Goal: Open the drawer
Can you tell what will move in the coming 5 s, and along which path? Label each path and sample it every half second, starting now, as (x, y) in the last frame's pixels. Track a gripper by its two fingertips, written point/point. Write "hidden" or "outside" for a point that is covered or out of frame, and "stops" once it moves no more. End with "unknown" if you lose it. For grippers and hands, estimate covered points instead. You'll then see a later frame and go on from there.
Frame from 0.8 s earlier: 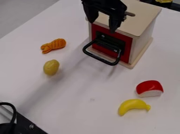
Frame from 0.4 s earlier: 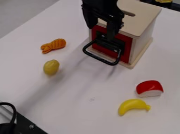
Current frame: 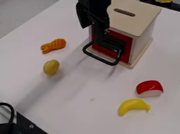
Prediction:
red wooden drawer with black handle: (117, 38) (117, 38) (117, 38) (117, 38) (117, 38) (117, 38) (115, 40) (111, 45) (107, 49) (102, 54) (99, 57)
black robot gripper: (84, 28)/(98, 43) (86, 35)/(86, 49) (93, 46)/(82, 62) (96, 50)/(87, 63) (99, 54)/(93, 64) (102, 58)/(98, 65) (100, 63)/(96, 69) (93, 69)/(89, 75) (88, 74)/(84, 79) (80, 81)/(76, 87) (79, 84)/(70, 94)

